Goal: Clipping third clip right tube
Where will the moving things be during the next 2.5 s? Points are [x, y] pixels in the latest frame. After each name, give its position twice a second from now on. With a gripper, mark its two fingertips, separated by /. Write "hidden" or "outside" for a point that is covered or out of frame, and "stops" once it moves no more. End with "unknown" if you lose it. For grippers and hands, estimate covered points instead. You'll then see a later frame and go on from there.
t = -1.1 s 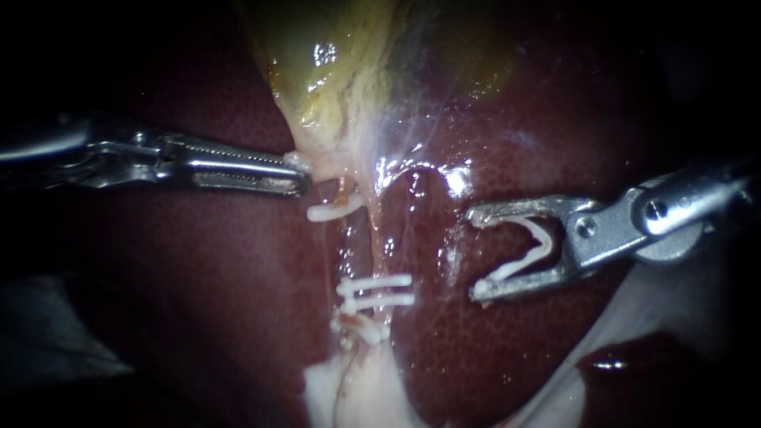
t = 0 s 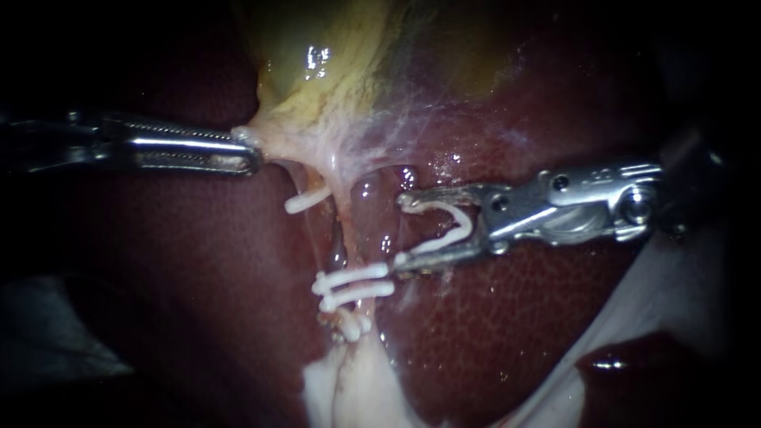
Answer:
white surgical clip: [440, 229] [390, 235] [356, 251] [340, 249] [334, 226] [324, 218]
right gripper: [398, 201]/[394, 266] [353, 211]/[345, 266] [315, 229]/[313, 281] [294, 230]/[298, 278] [285, 208]/[291, 252] [277, 209]/[283, 236]

